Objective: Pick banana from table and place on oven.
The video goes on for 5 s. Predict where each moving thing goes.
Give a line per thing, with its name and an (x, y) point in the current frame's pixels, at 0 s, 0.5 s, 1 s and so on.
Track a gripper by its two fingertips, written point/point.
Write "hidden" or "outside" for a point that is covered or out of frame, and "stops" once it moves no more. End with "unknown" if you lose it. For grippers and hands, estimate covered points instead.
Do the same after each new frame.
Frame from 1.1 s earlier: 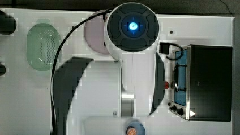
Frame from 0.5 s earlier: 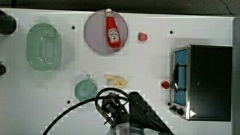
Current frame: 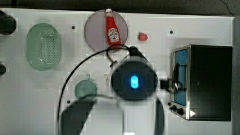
peeled yellow banana: (117, 81) (117, 81) hidden hidden hidden hidden hidden hidden (192, 68) hidden hidden
gripper: (135, 90)/(120, 71) (128, 89)/(117, 75) (126, 81)/(116, 68) (120, 89)/(111, 78) (118, 87)/(114, 81) (119, 80)/(116, 76) (124, 74)/(120, 67) (155, 66)/(152, 58) (206, 87)/(202, 80) (223, 94)/(216, 86) (223, 94)/(207, 80)

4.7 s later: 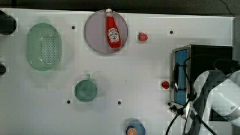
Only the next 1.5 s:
gripper: (221, 96)/(209, 85) (226, 90)/(208, 76) (223, 89)/(201, 70) (150, 71)/(132, 49)

